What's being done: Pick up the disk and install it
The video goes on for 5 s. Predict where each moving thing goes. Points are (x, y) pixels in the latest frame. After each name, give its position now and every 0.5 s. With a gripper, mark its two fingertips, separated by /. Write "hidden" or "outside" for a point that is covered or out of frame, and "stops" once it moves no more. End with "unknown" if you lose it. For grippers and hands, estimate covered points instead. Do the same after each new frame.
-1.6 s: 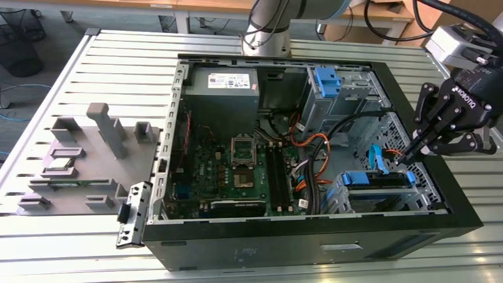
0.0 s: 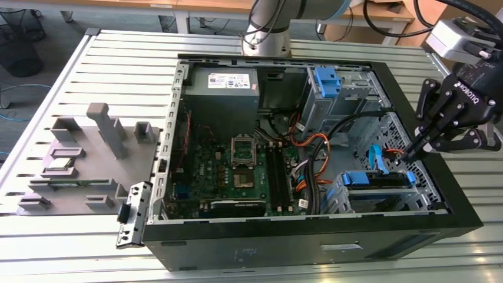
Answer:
gripper: (415, 152)/(417, 155) (417, 154)/(419, 157) (416, 155)/(418, 159) (414, 156)/(416, 160) (412, 157)/(414, 161) (413, 159)/(415, 162) (413, 160)/(415, 163) (411, 161)/(413, 164) stops

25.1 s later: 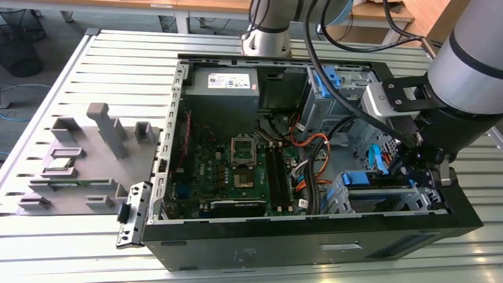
gripper: (400, 167)/(401, 170) (399, 167)/(401, 171) (399, 167)/(400, 171) (399, 168)/(400, 172) (398, 168)/(399, 172) (397, 169)/(399, 173) (397, 169)/(398, 173) (396, 168)/(399, 175) (397, 167)/(400, 175) (400, 162)/(404, 171) (405, 158)/(408, 166)

